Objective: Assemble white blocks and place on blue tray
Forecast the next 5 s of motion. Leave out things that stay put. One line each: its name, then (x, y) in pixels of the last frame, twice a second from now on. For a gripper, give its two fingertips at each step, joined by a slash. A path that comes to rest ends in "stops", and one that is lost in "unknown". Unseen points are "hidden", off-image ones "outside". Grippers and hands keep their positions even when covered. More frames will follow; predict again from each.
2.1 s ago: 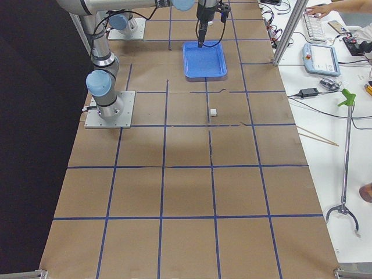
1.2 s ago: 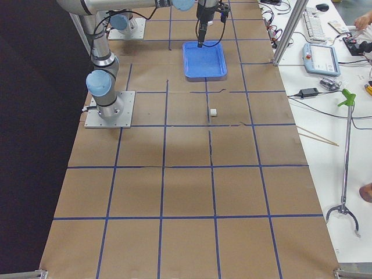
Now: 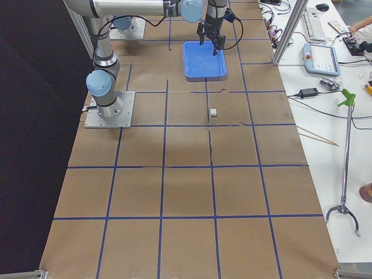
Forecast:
white block: hidden hidden hidden hidden hidden (210, 22) (211, 22) (208, 31) (205, 39) (202, 48) (200, 52)
robot's left gripper: (206, 2)/(198, 5) (213, 7)/(203, 8) (216, 13)/(206, 14) (217, 18)/(206, 20) (216, 21)/(206, 24) (213, 24)/(207, 25) (213, 23)/(209, 24) (213, 29)/(208, 30) (207, 41)/(202, 41) (203, 49)/(198, 49) (204, 57)/(199, 57)
robot's right gripper: (202, 45)/(214, 55) (205, 63)/(222, 70) (210, 82)/(228, 85) (213, 89)/(231, 91) (217, 99)/(234, 99) (212, 106)/(228, 106) (210, 110)/(225, 109) (207, 112)/(222, 111) (205, 113)/(221, 111) (206, 113)/(219, 112) (208, 113)/(217, 112)

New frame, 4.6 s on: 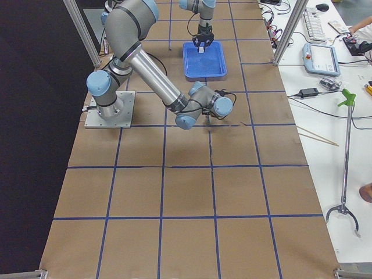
white block: (201, 50) (200, 53) (199, 56) (199, 59) (199, 59) hidden hidden hidden hidden hidden hidden
robot's left gripper: (203, 51)/(198, 51) (203, 58)/(198, 58) (202, 61)/(197, 61) (202, 61)/(195, 60) (205, 58)/(193, 58) (206, 56)/(193, 56) (204, 40)/(191, 41) (199, 14)/(187, 16) outside/(183, 0) outside outside
robot's right gripper: (206, 113)/(219, 112) (209, 113)/(216, 112) (211, 112)/(217, 112) (212, 105)/(218, 104) (211, 95)/(217, 95) (209, 88)/(215, 88) (206, 82)/(212, 82) (206, 77)/(212, 77) (207, 67)/(212, 67) (204, 62)/(209, 62) (202, 60)/(207, 61)

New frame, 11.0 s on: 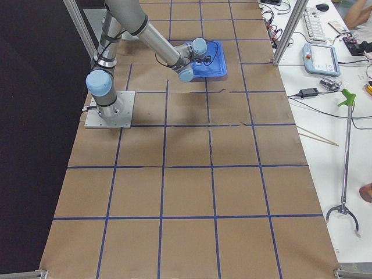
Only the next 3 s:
robot's right gripper: (193, 61)/(206, 62) (194, 57)/(208, 59) (195, 53)/(208, 58) (197, 51)/(209, 60) (199, 48)/(204, 60) (204, 41)/(204, 52) (205, 40)/(205, 52)

